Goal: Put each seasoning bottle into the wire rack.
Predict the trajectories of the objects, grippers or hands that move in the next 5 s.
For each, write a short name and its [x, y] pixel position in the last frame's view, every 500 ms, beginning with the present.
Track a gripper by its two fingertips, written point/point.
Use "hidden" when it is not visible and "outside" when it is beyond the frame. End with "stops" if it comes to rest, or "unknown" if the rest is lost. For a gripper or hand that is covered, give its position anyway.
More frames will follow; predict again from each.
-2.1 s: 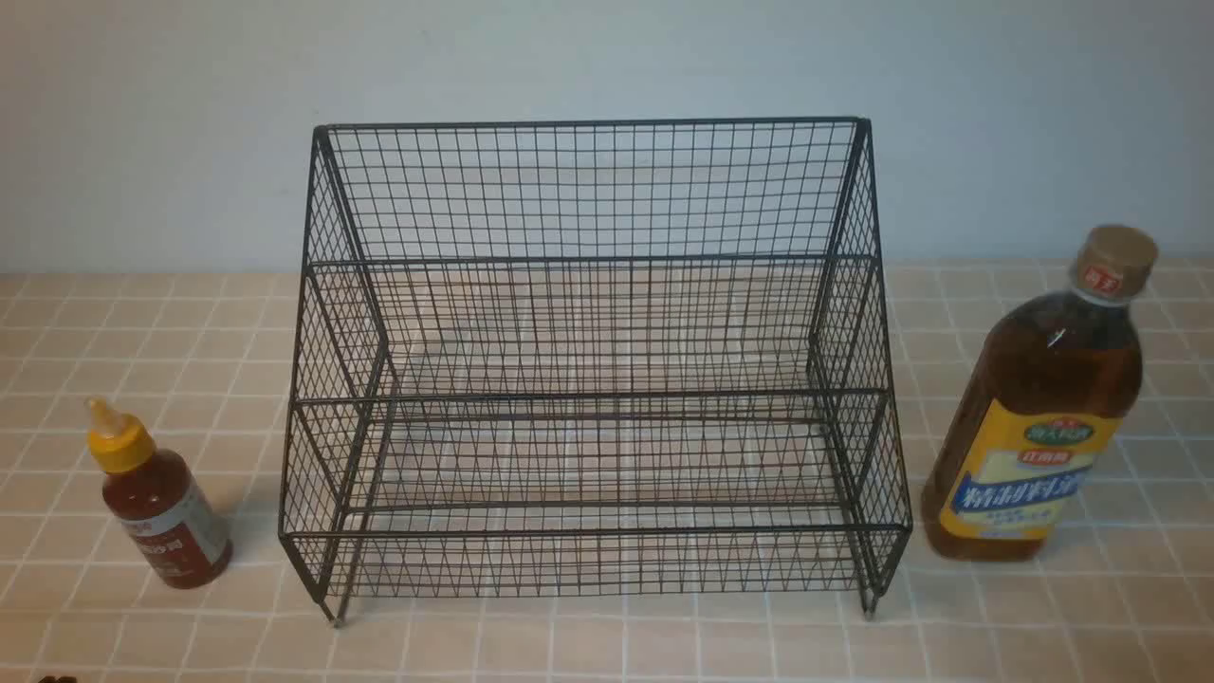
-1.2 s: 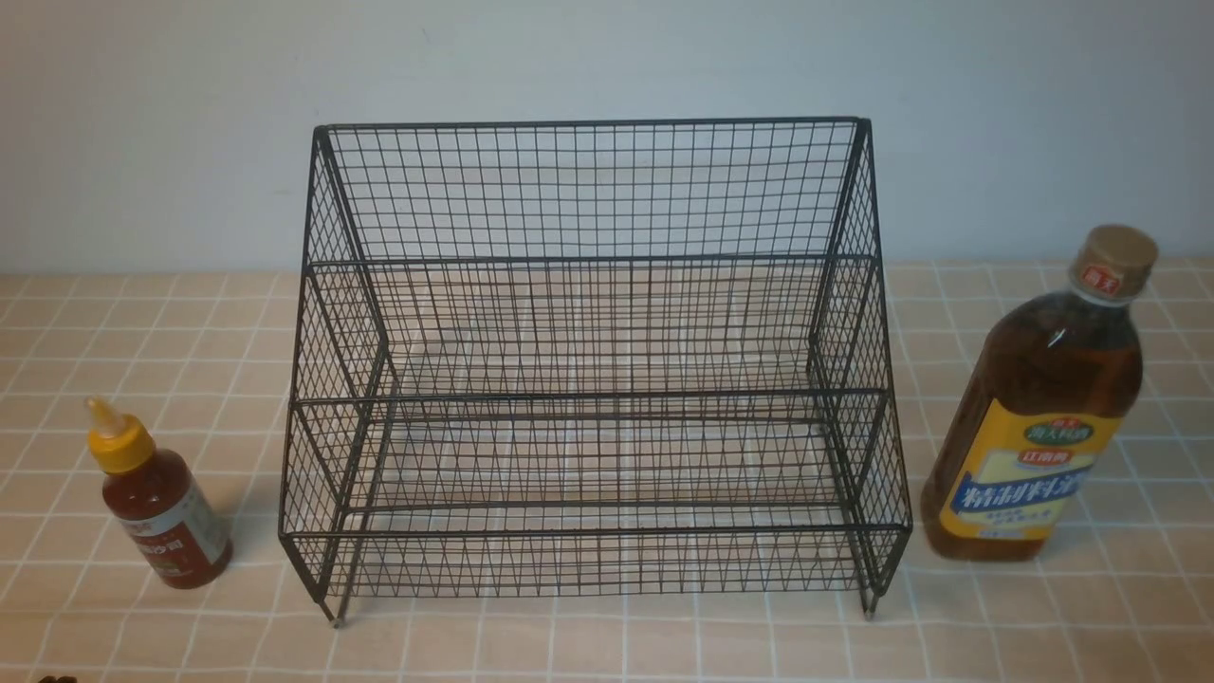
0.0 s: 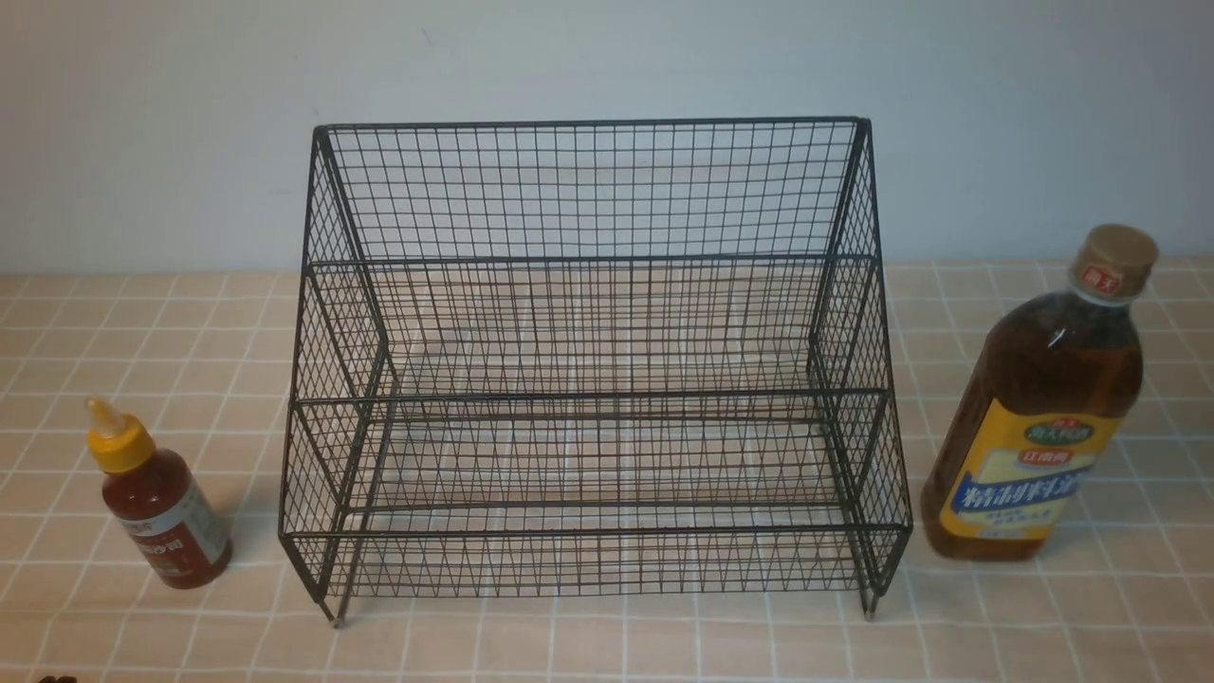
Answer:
large cooking wine bottle with yellow label: [1038, 408] [1044, 405] [1055, 400] [1165, 125] [998, 137] [918, 196] [838, 255] [796, 305] [789, 315] stops
robot's right gripper: outside [1077, 223]/[1164, 215] [1094, 247]/[1153, 239] outside outside outside outside [778, 148]/[830, 142] [807, 41]/[897, 27] outside [1069, 214]/[1069, 214]

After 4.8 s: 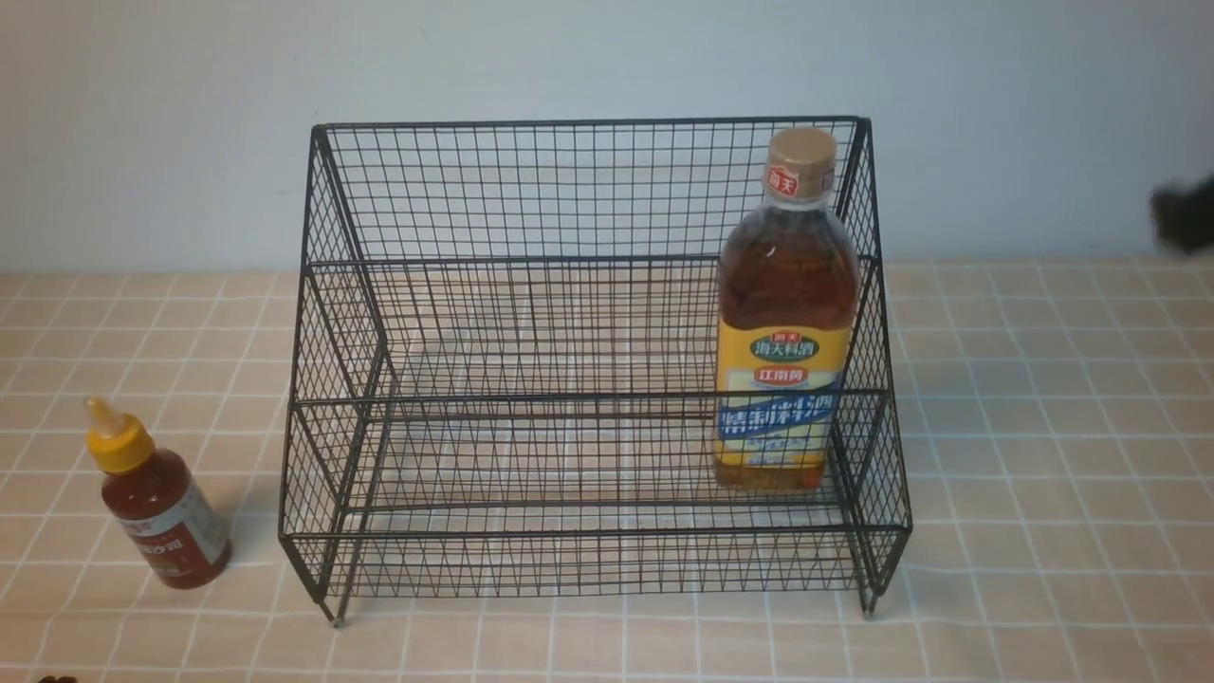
robot's left gripper: outside outside outside outside outside outside outside outside outside [19, 379]/[119, 357] [98, 401]/[145, 395]
robot's right gripper: outside [1075, 48]/[1075, 48] [1194, 62]/[1194, 62] outside outside stops

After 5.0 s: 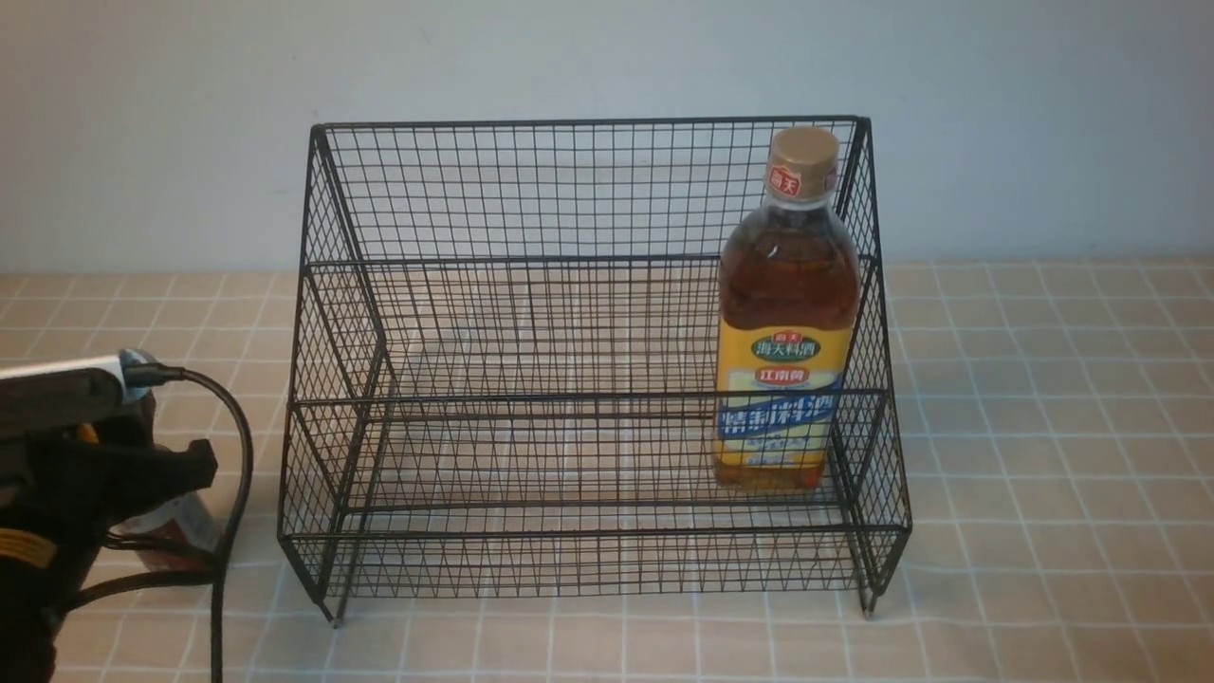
red sauce bottle with yellow cap: [156, 499] [78, 431] [216, 385] [279, 420] [341, 455] [404, 490] stops
robot's left gripper: [98, 401]/[145, 395] [19, 279]/[79, 284] [199, 235]/[253, 252] [374, 293]/[417, 306] [407, 377]/[447, 387] [357, 352]/[437, 376] [189, 454]/[190, 454] [67, 455]/[67, 455] [30, 643]/[30, 643] outside outside

